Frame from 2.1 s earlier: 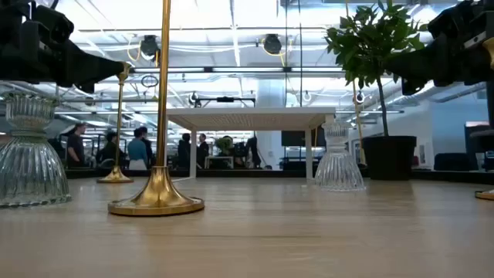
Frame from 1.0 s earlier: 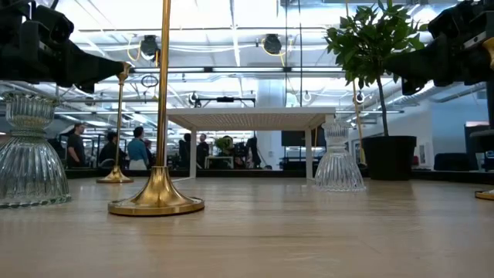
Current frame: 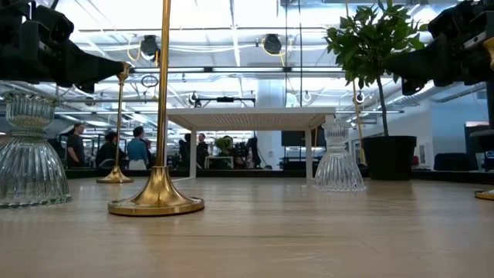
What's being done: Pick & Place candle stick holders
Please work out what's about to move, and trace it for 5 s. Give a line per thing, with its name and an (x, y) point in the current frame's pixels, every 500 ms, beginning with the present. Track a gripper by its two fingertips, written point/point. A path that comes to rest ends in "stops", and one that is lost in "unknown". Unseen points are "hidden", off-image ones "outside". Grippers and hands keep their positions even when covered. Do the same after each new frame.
tall brass candlestick holder: (118, 124) (118, 124) (118, 124) (118, 124) (118, 124) (118, 124) (118, 124) (118, 124) (118, 124) (120, 121) (127, 105)
robot's left gripper: (124, 69)/(123, 68) (124, 69)/(123, 68) (124, 69)/(123, 68) (124, 69)/(123, 68) (124, 69)/(123, 68) (124, 66)/(123, 65) (122, 56)/(113, 50) (124, 83)/(119, 75) (116, 106)/(120, 104) (124, 107)/(130, 108) (128, 112)/(129, 112)
robot's right gripper: (383, 68)/(383, 68) (383, 68)/(383, 68) (383, 68)/(383, 68) (383, 68)/(383, 68) (383, 68)/(383, 68) (391, 49)/(388, 51) (413, 6)/(390, 21) (407, 2)/(386, 16) (401, 16)/(381, 29) stops

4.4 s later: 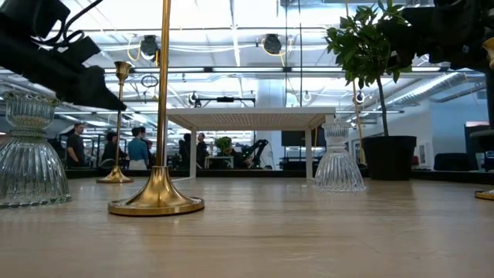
tall brass candlestick holder: (118, 124) (125, 108) (133, 93) (144, 45) (176, 30) (200, 52) (201, 67) (201, 69) stops
robot's left gripper: (121, 108)/(127, 109) (126, 113)/(129, 114) (140, 87)/(141, 87) (145, 26)/(145, 26) (180, 8)/(180, 8) (204, 46)/(204, 45) (205, 66)/(206, 66) (205, 67)/(206, 66) (203, 69)/(207, 66) (188, 64)/(192, 61) (188, 50)/(180, 44)
robot's right gripper: (400, 19)/(380, 31) (400, 19)/(380, 31) (400, 19)/(380, 31) (400, 18)/(380, 30) (399, 18)/(380, 31) (396, 31)/(376, 43) (408, 16)/(384, 30) (407, 18)/(383, 30) (391, 28)/(369, 42) stops

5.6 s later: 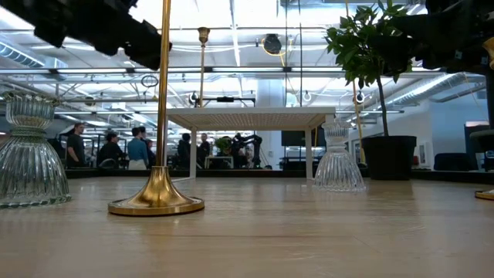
tall brass candlestick holder: (162, 93) (162, 93) (162, 93) (164, 91) (203, 48) (242, 44) (254, 43) (262, 42) (263, 47) (263, 42) (262, 34)
robot's left gripper: (170, 47)/(147, 35) (177, 25)/(146, 3) outside outside outside outside outside outside outside outside (236, 3)/outside
robot's right gripper: (394, 27)/(367, 43) (394, 27)/(367, 43) (394, 27)/(367, 43) (394, 27)/(367, 43) (385, 6)/(363, 26) outside/(307, 17) (260, 11)/(254, 34) (254, 22)/(250, 38) (252, 30)/(251, 32) (250, 26)/(250, 27) (253, 20)/(252, 21)

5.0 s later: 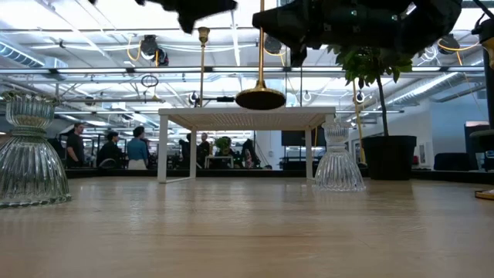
tall brass candlestick holder: (262, 34) (246, 21) (243, 32) (245, 50) (246, 67) stops
robot's left gripper: (236, 3)/outside outside (177, 9)/(174, 2) stops
robot's right gripper: (253, 20)/(252, 21) (236, 10)/(237, 11) (241, 43)/(242, 44) (243, 74)/(243, 74) (242, 77)/(243, 79) (240, 78)/(246, 83) (241, 73)/(250, 80) (257, 72)/(264, 80) (290, 60)/(292, 70) (345, 48)/(333, 62) outside/(391, 23)

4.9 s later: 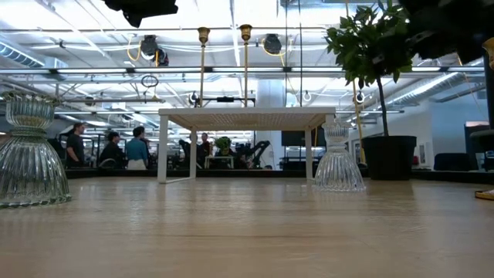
short brass candlestick holder: (492, 121) (492, 121) (492, 121) (492, 121) (488, 80) (393, 19) (310, 18) (290, 60) (288, 79) (294, 84) (295, 84)
robot's right gripper: (416, 14)/(380, 37) outside/(431, 18) outside/(470, 29) outside/(482, 55) outside/(467, 0) outside outside (269, 40)/(272, 43) (270, 67)/(273, 68) (270, 73)/(273, 75) (268, 71)/(276, 75)

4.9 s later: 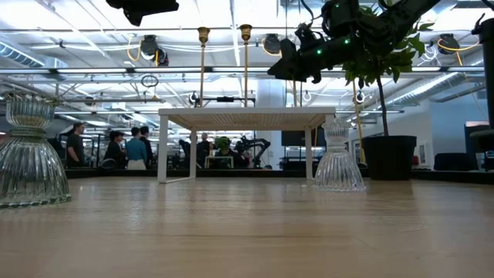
ribbed glass candle holder: (29, 152) (29, 152) (29, 152) (29, 152) (29, 152) (29, 152) (29, 152) (35, 147) (85, 133) (147, 117) (194, 87)
robot's left gripper: (178, 6)/outside (178, 6)/outside (163, 11)/(156, 4) (126, 31)/(112, 23) (109, 63)/(87, 51) (85, 100)/(19, 84) (74, 129)/(11, 125) (75, 126)/(40, 123) (128, 94)/(108, 90) (178, 92)/(171, 87) (207, 68)/(205, 62)
robot's right gripper: (268, 72)/(275, 76) (272, 51)/(280, 57) (272, 34)/(280, 40) (267, 24)/(274, 32) (265, 17)/(270, 26) (263, 9)/(268, 20) stops

